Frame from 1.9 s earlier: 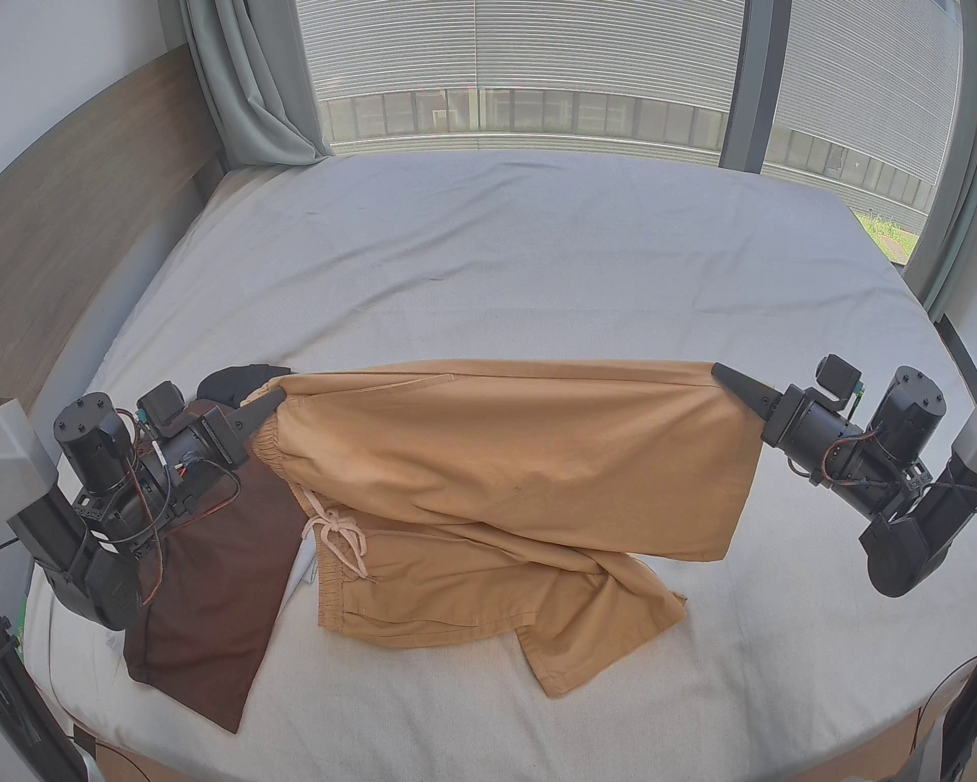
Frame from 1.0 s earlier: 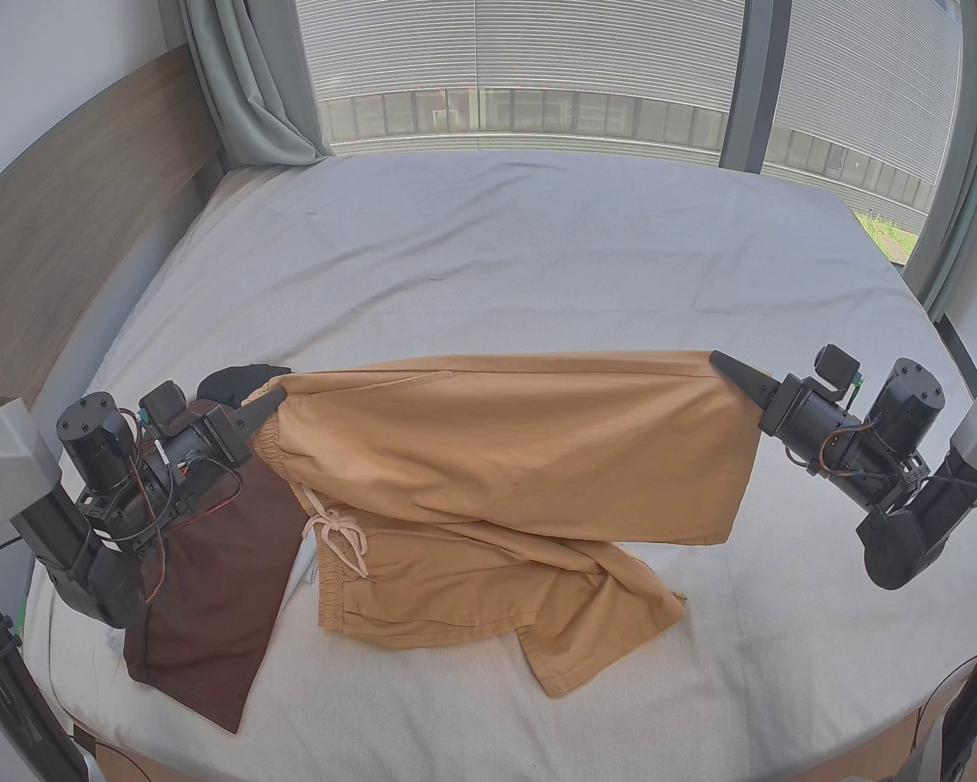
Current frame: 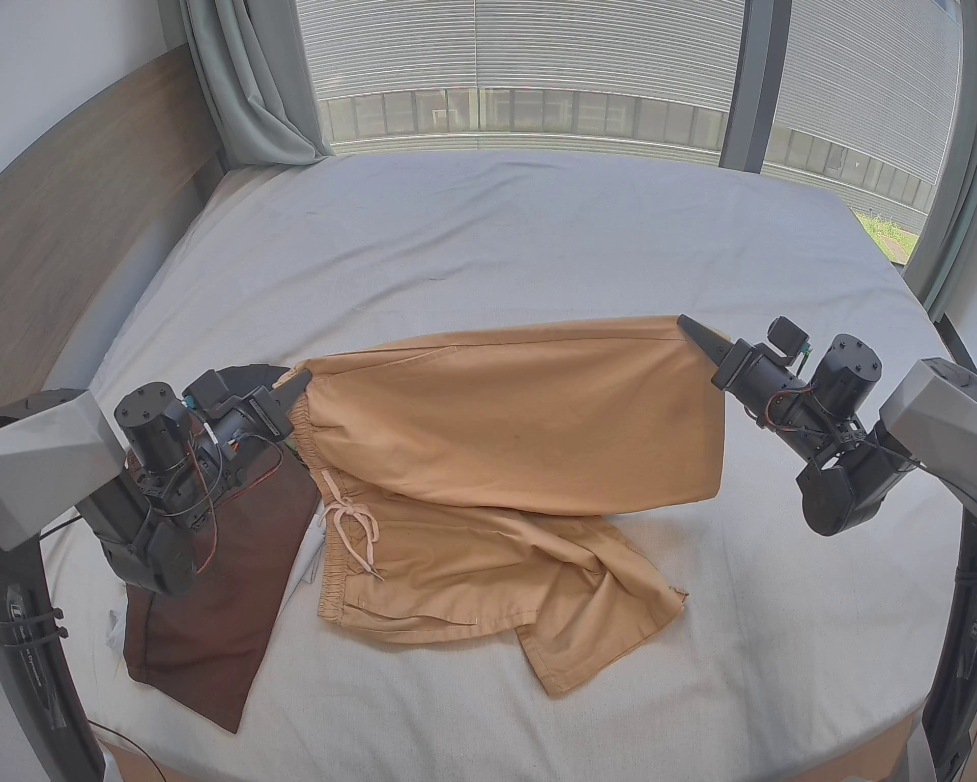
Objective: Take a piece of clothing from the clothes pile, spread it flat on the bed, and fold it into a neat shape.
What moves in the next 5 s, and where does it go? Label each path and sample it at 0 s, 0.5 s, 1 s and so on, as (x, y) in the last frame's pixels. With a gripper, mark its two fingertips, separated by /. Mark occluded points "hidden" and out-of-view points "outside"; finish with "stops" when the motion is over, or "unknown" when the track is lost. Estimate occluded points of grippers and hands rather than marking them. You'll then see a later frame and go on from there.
robot's left gripper: (305, 378)/(307, 376) (319, 372)/(321, 370) (318, 386)/(335, 369) (313, 420)/(344, 388) (297, 441)/(331, 412) (279, 485)/(305, 485) (263, 498)/(298, 527) (266, 517)/(304, 551) (270, 532)/(310, 576) stops
robot's right gripper: (684, 317)/(685, 318) (663, 320)/(664, 321) (643, 320)/(664, 327) (634, 351)/(664, 361) (626, 384)/(659, 391) (635, 431)/(671, 433) (643, 462)/(679, 459) (647, 500)/(685, 489) (638, 557)/(680, 537) (648, 591)/(691, 575) (644, 615)/(687, 601)

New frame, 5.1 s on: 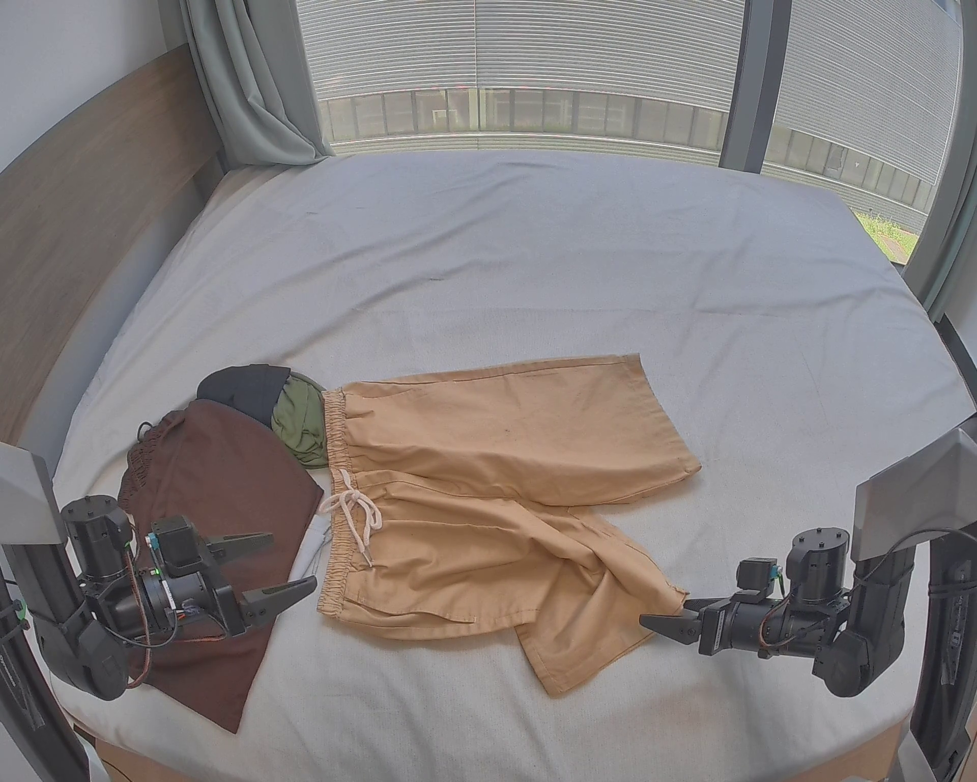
robot's right gripper: (642, 616)/(685, 601) (631, 597)/(673, 588) (636, 589)/(676, 580) (678, 561)/(681, 561) (696, 517)/(698, 517) (690, 477)/(692, 476) (686, 472)/(689, 471) (663, 524)/(708, 511) (665, 591)/(707, 570) (660, 628)/(701, 604) (645, 647)/(686, 623)

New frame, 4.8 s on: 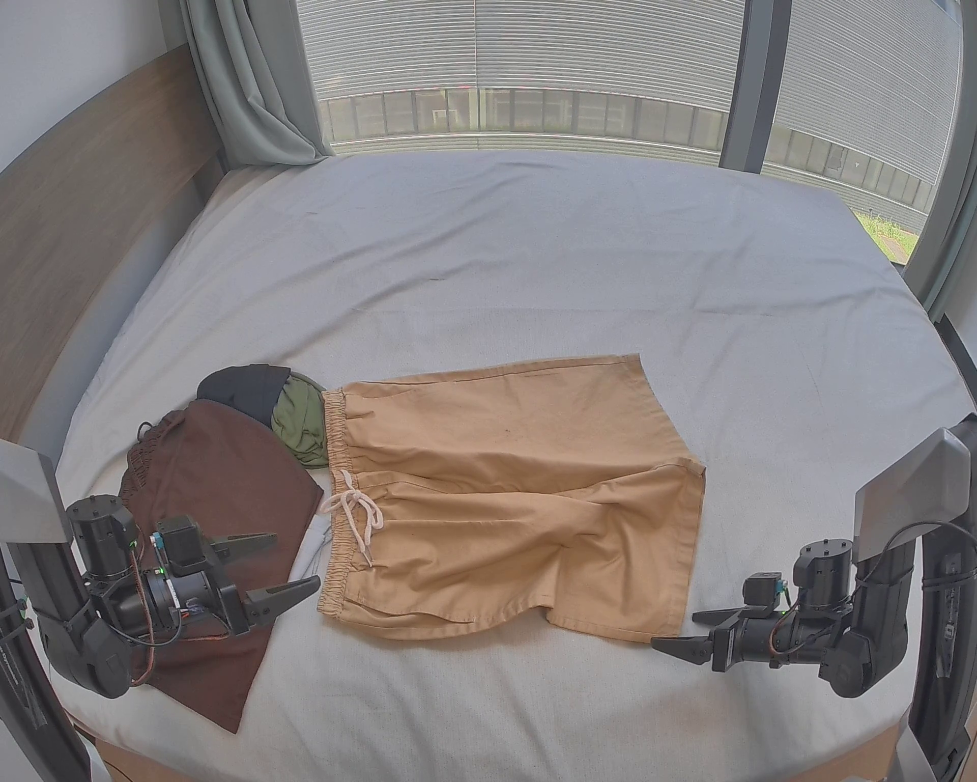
robot's left gripper: (277, 539)/(317, 582) (277, 539)/(317, 582) (277, 540)/(317, 582) (277, 540)/(317, 582) (279, 544)/(319, 586) (285, 563)/(324, 598) (295, 589)/(332, 617) (299, 594)/(334, 609) (308, 595)/(345, 598) (317, 600)/(356, 599) (324, 602)/(363, 599)
robot's right gripper: (653, 640)/(693, 617) (633, 650)/(673, 631) (632, 645)/(670, 624) (641, 637)/(670, 621) (656, 628)/(658, 626) stops

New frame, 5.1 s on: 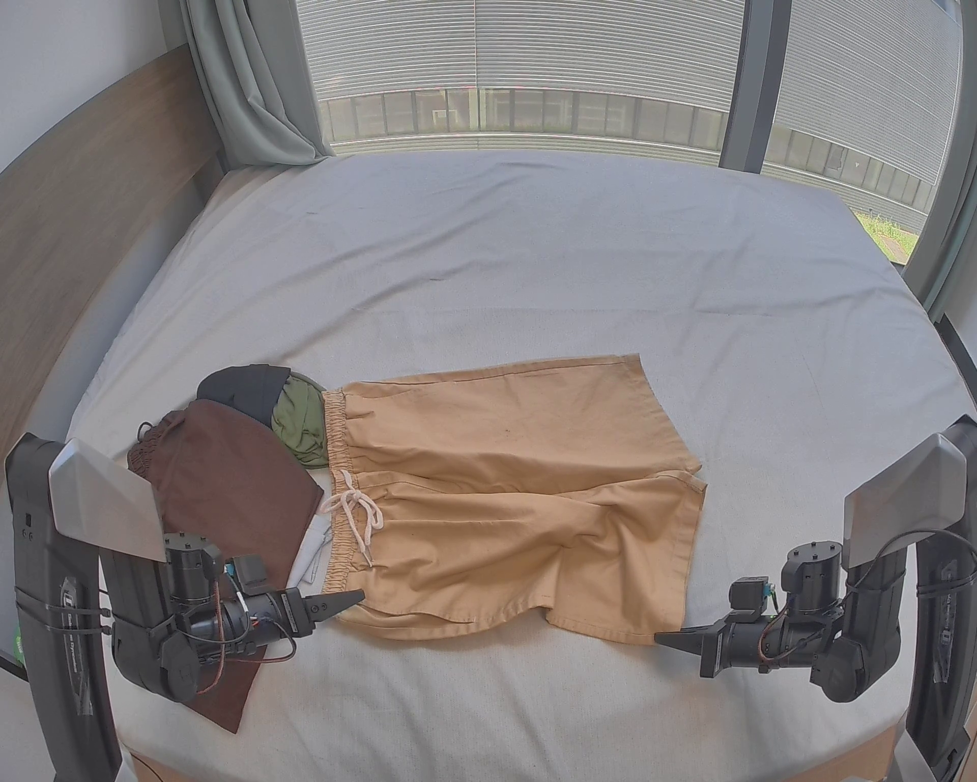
tan drawstring shorts: (507, 498) (508, 501) (510, 507) (511, 519) (511, 530) (512, 537) (512, 541) (513, 544) (511, 539) (510, 533) (508, 523)
robot's left gripper: (325, 601)/(362, 597) (346, 603)/(349, 602) (342, 606)/(345, 606) (335, 625)/(338, 624) (330, 653)/(334, 653) (328, 666)/(332, 666) (328, 668)/(332, 669) (326, 666)/(329, 667) (325, 644)/(329, 645) (325, 614)/(328, 614) (324, 590)/(327, 590)
robot's right gripper: (657, 635)/(659, 634) (664, 642)/(666, 641) (696, 641)/(698, 640) (702, 652)/(704, 651) (705, 656)/(707, 654) (710, 669)/(712, 667) (718, 678)/(720, 676) (717, 671)/(719, 669) (712, 634)/(714, 632) (712, 615)/(714, 614) (714, 593)/(716, 592)

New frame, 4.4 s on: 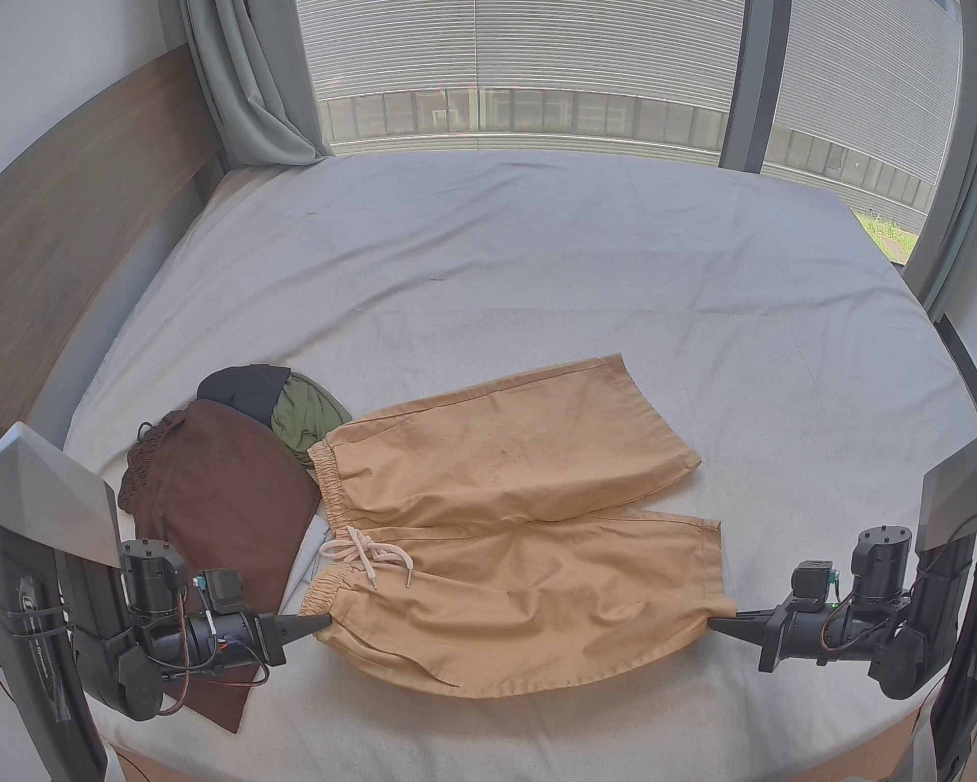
tan drawstring shorts: (510, 535) (508, 525) (507, 515) (505, 506) (505, 503) (505, 487) (507, 481) (508, 475) (508, 467) (508, 461) (507, 458)
robot's left gripper: (325, 621)/(328, 621) (324, 593)/(327, 593) (320, 571)/(323, 571) (317, 563)/(320, 563) (316, 557)/(319, 557) (313, 539)/(316, 539) (310, 528)/(313, 528) (305, 512)/(307, 510) (303, 486)/(306, 484) (311, 466)/(313, 464) (316, 460)/(319, 458)
robot's right gripper: (711, 620)/(713, 619) (713, 597)/(716, 595) (716, 582)/(718, 580) (718, 565)/(720, 564) (718, 552)/(720, 550) (720, 512)/(722, 510) (713, 476)/(716, 475) (696, 443)/(698, 443) (692, 415)/(694, 414) (681, 373)/(683, 373) (662, 352)/(664, 352)

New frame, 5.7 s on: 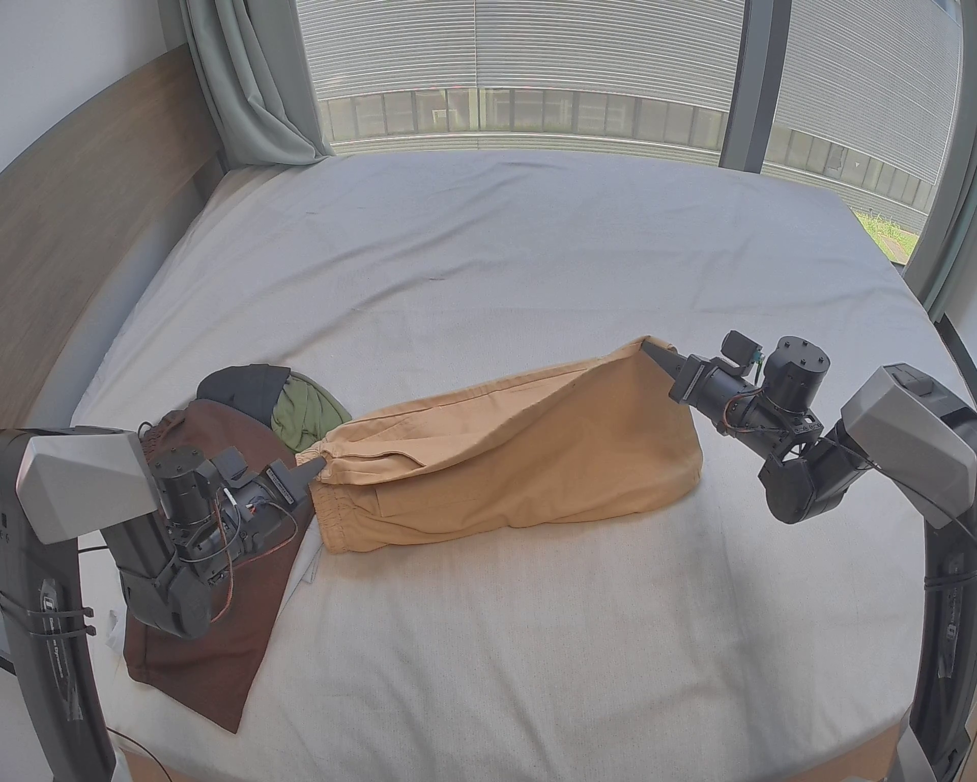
robot's left gripper: (321, 466)/(324, 463) (325, 464)/(328, 462) (321, 471)/(333, 460) (302, 465)/(337, 434) (296, 448)/(329, 414) (298, 435)/(331, 400) (306, 431)/(341, 396) (310, 431)/(345, 397) (320, 449)/(355, 417) (331, 484)/(367, 455) (334, 503)/(373, 477)
robot's right gripper: (645, 343)/(647, 344) (636, 348)/(638, 348) (628, 348)/(639, 350) (611, 345)/(647, 353) (609, 364)/(646, 372) (620, 369)/(658, 378) (641, 370)/(673, 383) (643, 366)/(675, 380) (638, 378)/(671, 392) (620, 418)/(655, 430) (610, 447)/(646, 456)

